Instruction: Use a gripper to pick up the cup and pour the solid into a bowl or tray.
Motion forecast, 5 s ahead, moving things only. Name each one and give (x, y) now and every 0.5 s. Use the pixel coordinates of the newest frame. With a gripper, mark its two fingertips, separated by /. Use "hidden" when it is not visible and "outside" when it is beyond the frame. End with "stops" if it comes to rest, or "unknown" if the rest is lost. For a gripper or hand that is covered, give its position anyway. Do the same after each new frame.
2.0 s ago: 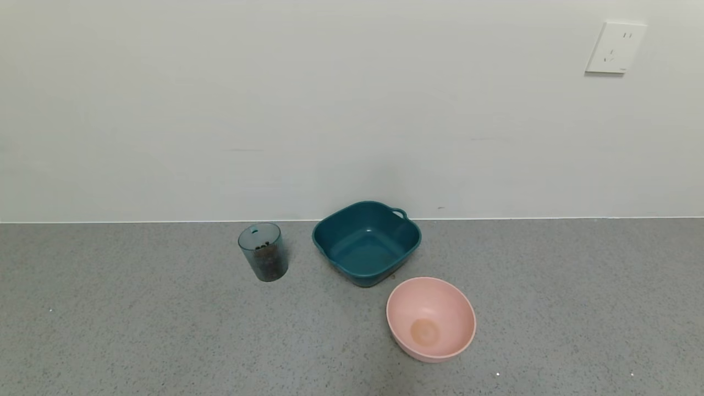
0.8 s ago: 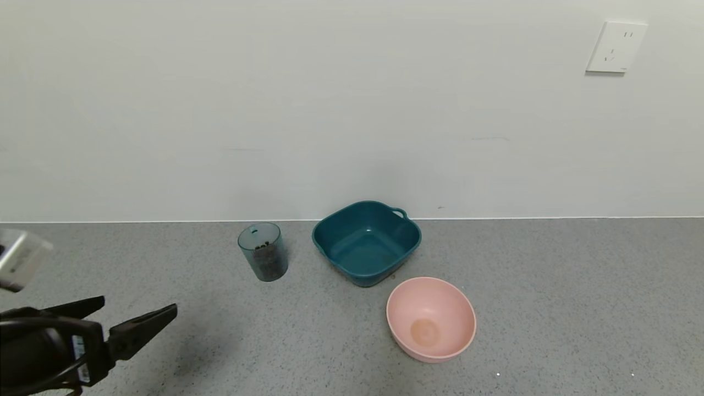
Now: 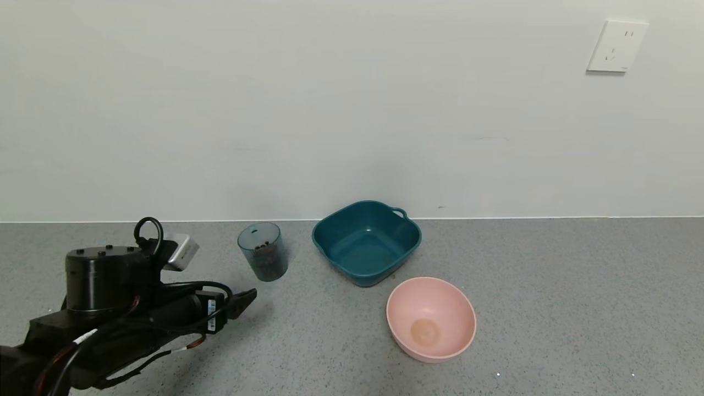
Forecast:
translucent teal cup: (263, 252) (263, 252) (263, 252) (263, 252) (263, 252) (263, 252) (264, 251) (265, 251) (264, 249) (269, 238) (288, 225)
brown coffee beans: (267, 261) (267, 261) (267, 261) (267, 261) (267, 261) (267, 261) (268, 260) (268, 260) hidden hidden (289, 235)
robot's left gripper: (195, 287)/(248, 292) (215, 282)/(263, 286) (226, 271)/(272, 273) (234, 271)/(278, 272) (240, 260)/(284, 259) (245, 253)/(288, 251) (247, 250)/(290, 247) (253, 250)/(285, 247) (252, 250)/(284, 248) (249, 237)/(285, 237) (266, 220)/(303, 232)

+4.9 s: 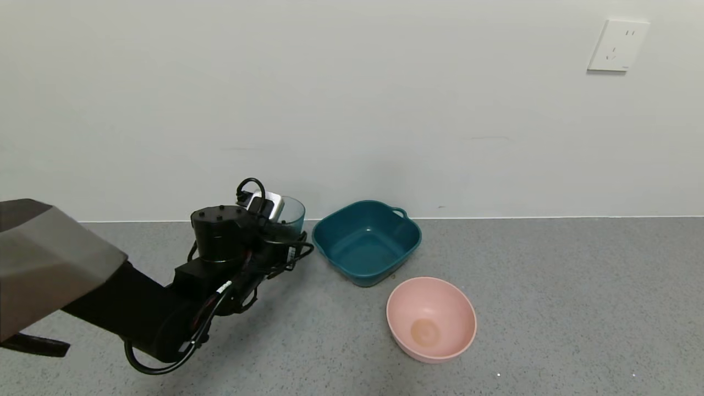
translucent teal cup: (282, 227) (305, 221) (333, 229) (356, 237) (373, 246) (381, 254) (385, 257) (388, 261) (391, 265) (394, 269) (393, 270)
brown coffee beans: (283, 236) (305, 231) hidden hidden hidden hidden (392, 275) (402, 292) (413, 311) (424, 329) (424, 330)
robot's left gripper: (260, 224)/(297, 232) (280, 211)/(316, 229) (307, 218)/(338, 245) (333, 222)/(357, 256) (354, 228)/(371, 265) (367, 234)/(374, 273) (374, 234)/(373, 272) (382, 238)/(375, 275) (386, 241)/(375, 278) stops

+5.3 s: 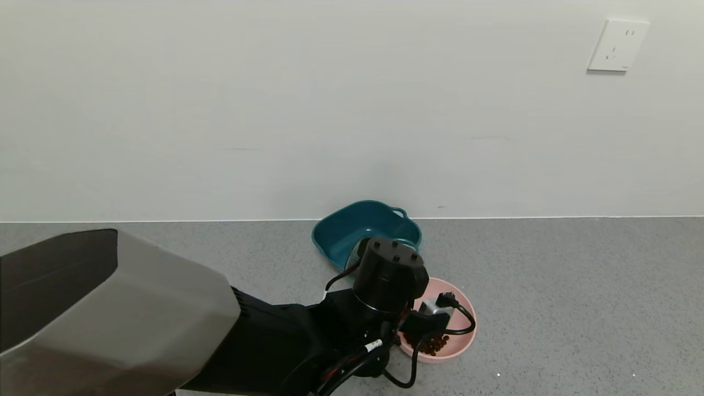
translucent teal cup: (393, 272) (393, 272) (393, 272) (393, 272) (393, 272) (392, 271) (376, 260) (339, 234) (286, 205) (235, 196) (232, 209)
robot's left gripper: (387, 243)/(375, 280) (387, 243)/(375, 280) (387, 243)/(375, 280) (387, 244)/(375, 281) (388, 246)/(378, 283) (384, 247)/(382, 287) (362, 241)/(378, 282) (316, 220)/(353, 251) (254, 204)/(303, 216) (208, 200)/(258, 199) (204, 212)/(247, 207)

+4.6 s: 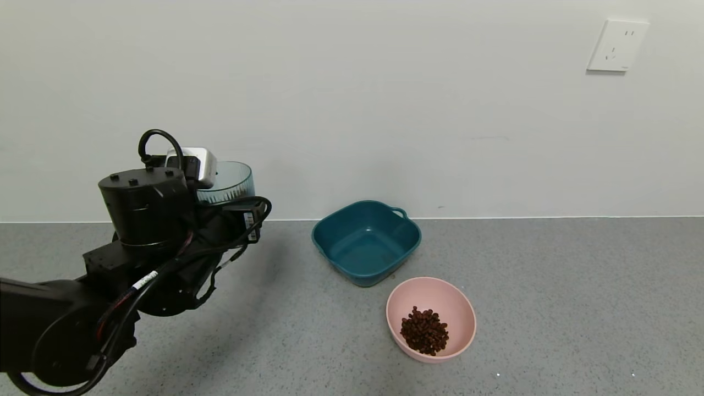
translucent teal cup: (229, 198) (233, 212) (237, 226) (245, 240) (249, 250) stops
robot's left gripper: (203, 203)/(252, 201) (205, 210)/(247, 204) (222, 229)/(258, 224) (231, 243)/(265, 239) (233, 250)/(267, 246) (232, 253)/(270, 249) (227, 255)/(269, 252) (212, 247)/(260, 244) (164, 214)/(225, 211) (46, 206)/(129, 205) outside

